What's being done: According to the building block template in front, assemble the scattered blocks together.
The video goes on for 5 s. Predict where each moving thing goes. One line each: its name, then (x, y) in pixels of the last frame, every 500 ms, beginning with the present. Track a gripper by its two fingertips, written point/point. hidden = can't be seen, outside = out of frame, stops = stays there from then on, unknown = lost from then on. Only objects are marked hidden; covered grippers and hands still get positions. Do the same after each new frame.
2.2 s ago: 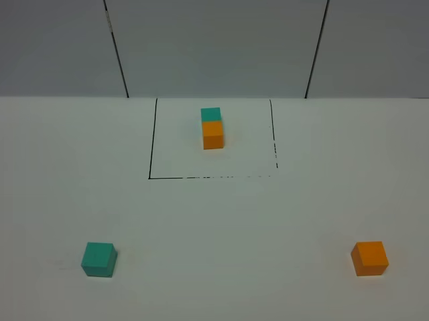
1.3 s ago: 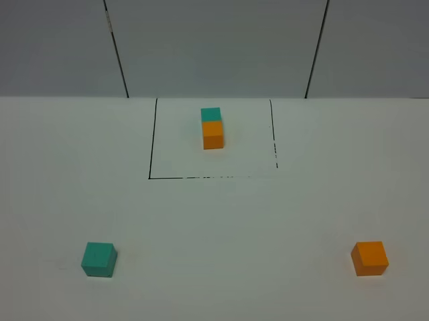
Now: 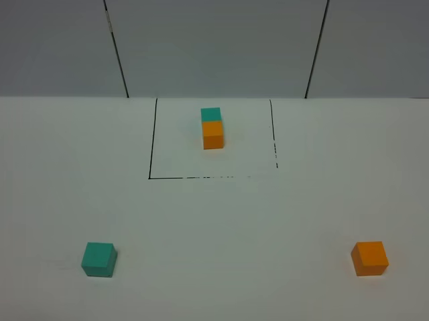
teal cube: (99, 259) (99, 259) (99, 259) (99, 259) (99, 259) (99, 259) (99, 259) (99, 261) (98, 266) (97, 270) (94, 251)
left gripper: outside outside (0, 257)/(49, 265) (22, 251)/(76, 258) (43, 245)/(104, 252) (61, 244)/(126, 250) (63, 261)/(126, 266) (66, 272)/(125, 276) (71, 276)/(120, 280) (77, 279)/(115, 283) (80, 253)/(108, 263)

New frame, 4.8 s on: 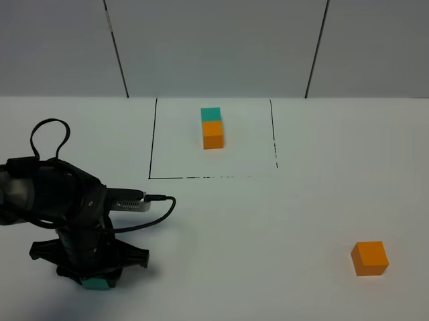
teal cube: (97, 273) (94, 219) (153, 203) (199, 203) (208, 213) (220, 210) stops
left gripper: (80, 282)/(113, 285) (83, 213)/(104, 232) (151, 201)/(149, 222) (199, 198)/(196, 220) (207, 206)/(205, 229) (219, 203)/(216, 227) (218, 205)/(215, 229) (217, 205)/(213, 234) (217, 197)/(206, 247) (215, 181)/(214, 219) outside

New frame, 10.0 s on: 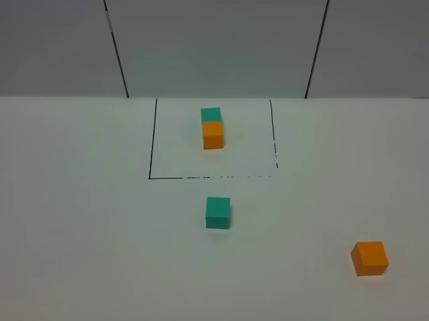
right gripper: outside outside outside outside outside (400, 257)/(428, 257) (375, 257)/(421, 256) (344, 258)/(410, 255) (335, 269)/(399, 265) (339, 273)/(398, 270) (353, 272)/(390, 270)

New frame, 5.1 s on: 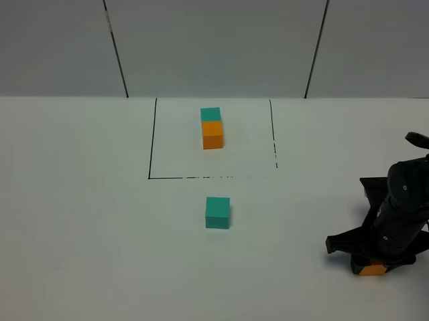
orange cube: (371, 259) (358, 223) hidden (282, 201) (252, 200) (246, 207) (243, 211) (243, 214) stops
right gripper: (356, 272)/(387, 270) (342, 232)/(372, 223) (315, 196)/(324, 181) (284, 217)/(282, 196) (255, 216)/(253, 195) (249, 222)/(248, 200) (245, 226)/(245, 204) (245, 228)/(246, 206) (245, 231)/(246, 208) (246, 220)/(251, 196) (244, 176)/(267, 149)

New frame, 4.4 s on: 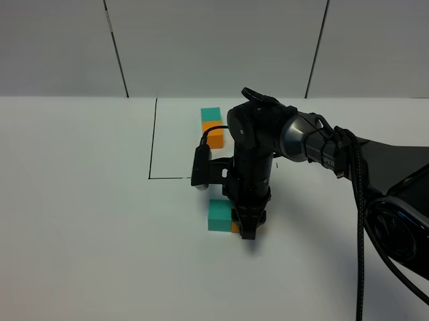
right gripper: (247, 232)/(246, 209) (245, 188)/(262, 162) (242, 145)/(279, 115) (305, 96)/(349, 77) (342, 101)/(385, 96) (323, 141)/(334, 127) (289, 184)/(280, 161) (258, 209)/(258, 176) (236, 228)/(242, 189) (229, 244)/(235, 200) (230, 243)/(235, 205)

